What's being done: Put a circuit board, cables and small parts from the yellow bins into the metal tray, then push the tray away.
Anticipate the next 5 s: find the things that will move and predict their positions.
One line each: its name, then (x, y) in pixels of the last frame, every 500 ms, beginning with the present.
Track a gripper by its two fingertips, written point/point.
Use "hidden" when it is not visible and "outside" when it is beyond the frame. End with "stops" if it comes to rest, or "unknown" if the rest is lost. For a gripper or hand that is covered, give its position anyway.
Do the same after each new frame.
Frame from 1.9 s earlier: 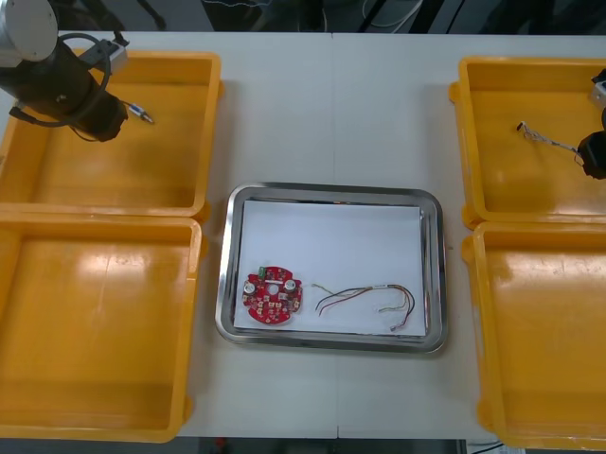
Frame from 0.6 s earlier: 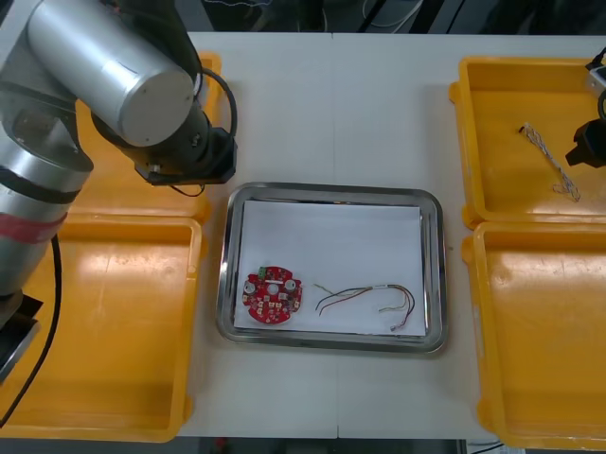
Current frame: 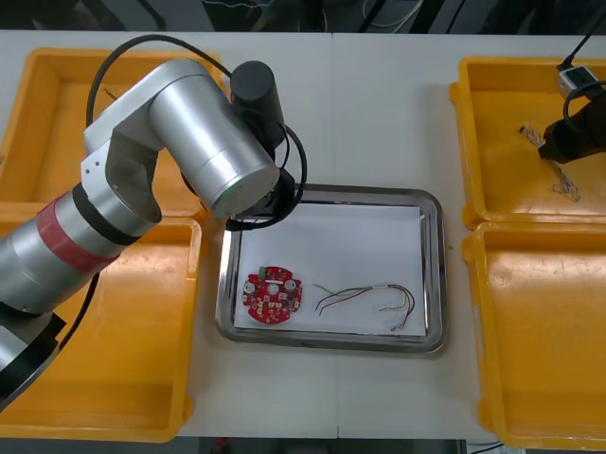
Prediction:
gray twisted cable: (549, 162) (549, 162) (549, 162) (549, 162) (548, 162) (557, 160) (572, 152) (556, 135) (483, 166) (420, 193) (398, 210)
robot's left gripper: (265, 207)/(255, 207) (268, 221)/(259, 221) (272, 227)/(261, 227) (282, 226)/(253, 225) (278, 206)/(247, 208) (219, 155)/(185, 162) (140, 128)/(108, 143) (104, 119)/(75, 134) (100, 97)/(75, 115) (131, 99)/(108, 117) (139, 105)/(117, 122)
robot's right gripper: (540, 156)/(567, 148) (537, 169)/(563, 162) (533, 166)/(559, 160) (531, 167)/(556, 162) (543, 164)/(544, 164) (557, 161)/(557, 161) (578, 158)/(579, 158) (549, 134)/(550, 134) (478, 171)/(478, 170) (419, 189)/(419, 188) (378, 218)/(378, 217)

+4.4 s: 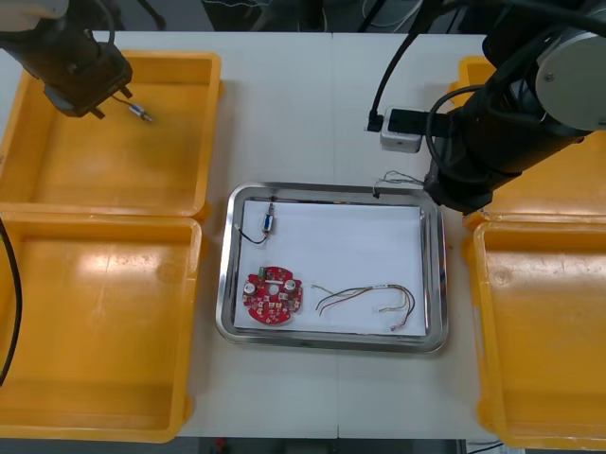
small silver-blue solenoid with black lead: (134, 109) (134, 109) (134, 109) (134, 109) (134, 109) (134, 109) (134, 109) (134, 110) (135, 105) (137, 100) (138, 96)
gray twisted cable: (424, 190) (403, 207) (381, 223) (363, 238) (361, 245) (360, 242) (360, 240) stops
robot's left gripper: (128, 98)/(105, 116) (138, 103)/(116, 120) (145, 106)/(123, 122) (147, 103)/(125, 118) (147, 104)/(125, 119) (151, 102)/(129, 116) (150, 110)/(127, 124) (143, 115)/(136, 119) (148, 119)/(141, 123) (126, 97)/(117, 101) (149, 103)/(138, 105)
robot's right gripper: (429, 188)/(430, 187) (385, 212)/(385, 212) (371, 232)/(371, 231) (359, 236)/(359, 236) (356, 250)/(357, 241) (356, 260)/(356, 231) (362, 258)/(361, 225) (409, 218)/(413, 183) (501, 176)/(521, 145) (597, 196)/outside outside

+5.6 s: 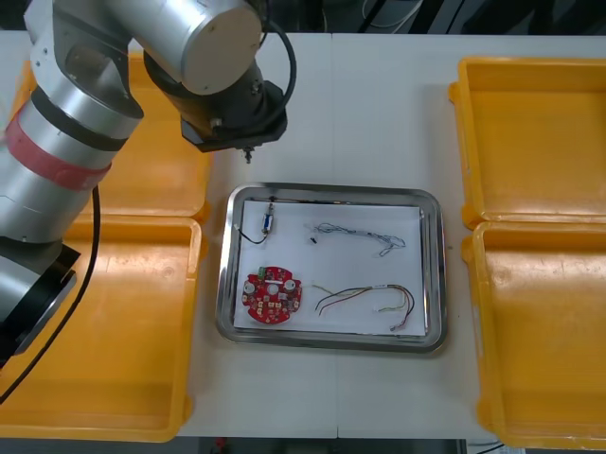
small silver-blue solenoid with black lead: (246, 139) hidden hidden hidden hidden hidden hidden (287, 229) stops
robot's left gripper: (253, 142)/(241, 144) (312, 191)/(301, 191) (314, 220)/(304, 220) (303, 233)/(293, 233) (296, 234)/(287, 234) (307, 237)/(277, 236) (305, 234)/(275, 233) (280, 222)/(248, 221) (221, 211)/(185, 211) (165, 190)/(129, 185) (109, 216)/(72, 215)
robot's right gripper: outside outside outside outside outside outside outside (600, 264)/outside (503, 267)/(526, 246) (430, 294)/(444, 262) (381, 320)/(384, 283)

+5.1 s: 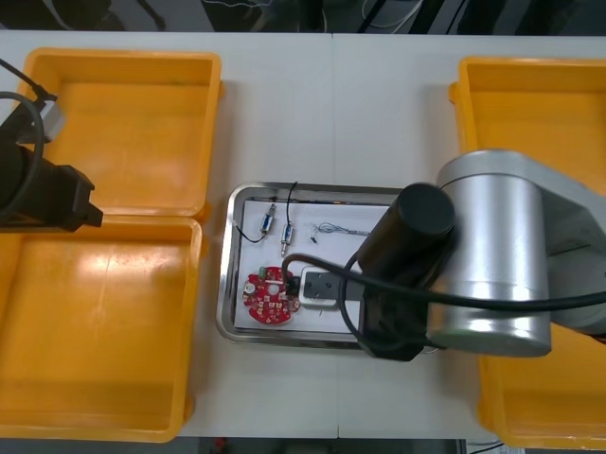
small silver-blue solenoid with black lead: (262, 224) (262, 224) (262, 224) (262, 224) (262, 224) (262, 224) (262, 224) (262, 224) (260, 223) (264, 210) (263, 186)
small silver-blue solenoid with black lead: (287, 229) (287, 229) (287, 229) (287, 229) (287, 229) (287, 229) (287, 229) (286, 228) (285, 227) (290, 215) (289, 189)
gray twisted cable: (360, 237) (360, 237) (360, 237) (360, 237) (360, 237) (360, 237) (360, 237) (359, 237) (358, 235) (361, 222) (358, 195)
metal tray with white liner: (331, 267) (331, 267) (331, 267) (331, 267) (331, 267) (331, 267) (331, 267) (331, 266) (331, 265) (334, 250) (333, 222)
round red circuit board: (272, 295) (272, 295) (272, 295) (272, 295) (272, 295) (272, 295) (272, 295) (272, 295) (271, 294) (275, 280) (276, 252)
robot's left gripper: (98, 221)/(61, 222) (58, 245)/(20, 247) (41, 250)/(1, 253) stops
robot's right gripper: (370, 331)/(373, 294) (346, 366)/(343, 329) (327, 351)/(329, 318) (327, 357)/(328, 324) (333, 363)/(335, 330) (329, 366)/(331, 333) (326, 363)/(329, 331) (327, 352)/(328, 343) (326, 352)/(327, 341) (330, 335)/(330, 325) (330, 303)/(330, 293)

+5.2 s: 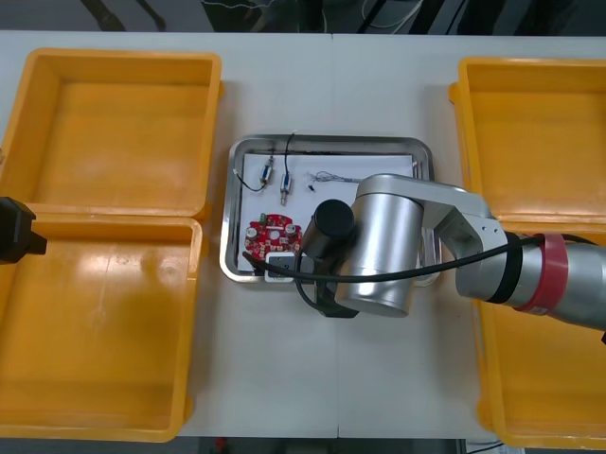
small silver-blue solenoid with black lead: (260, 175) (265, 148) (284, 120) (289, 103) (285, 94) (283, 87) (282, 80) stops
small silver-blue solenoid with black lead: (286, 178) (289, 149) (308, 123) (312, 106) (308, 97) (305, 89) (305, 82) (304, 79) stops
gray twisted cable: (354, 183) (355, 149) hidden hidden hidden hidden hidden hidden hidden hidden (365, 82)
metal tray with white liner: (330, 209) (336, 174) (350, 151) (352, 134) (349, 123) (347, 113) (346, 105) stops
round red circuit board: (274, 240) (283, 209) (297, 179) (299, 161) (296, 151) (294, 142) (294, 134) stops
multicolored wire harness: hidden hidden (381, 183) (382, 167) (378, 156) (376, 145) (376, 135) (375, 132) stops
robot's right gripper: (327, 287)/(327, 277) (339, 248)/(338, 239) (354, 220)/(354, 211) (347, 204)/(347, 195) (345, 192)/(345, 184) (344, 182)/(344, 174) (345, 165)/(345, 158) (346, 165)/(346, 153) (353, 172)/(354, 146) (344, 193)/(346, 163) (383, 193)/(396, 162)

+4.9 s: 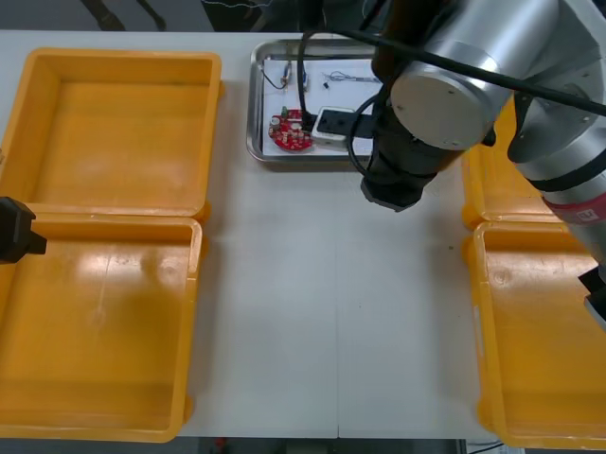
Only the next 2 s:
robot's right gripper: (376, 198)/(386, 167) (443, 182)/(470, 158) (569, 180)/outside outside outside

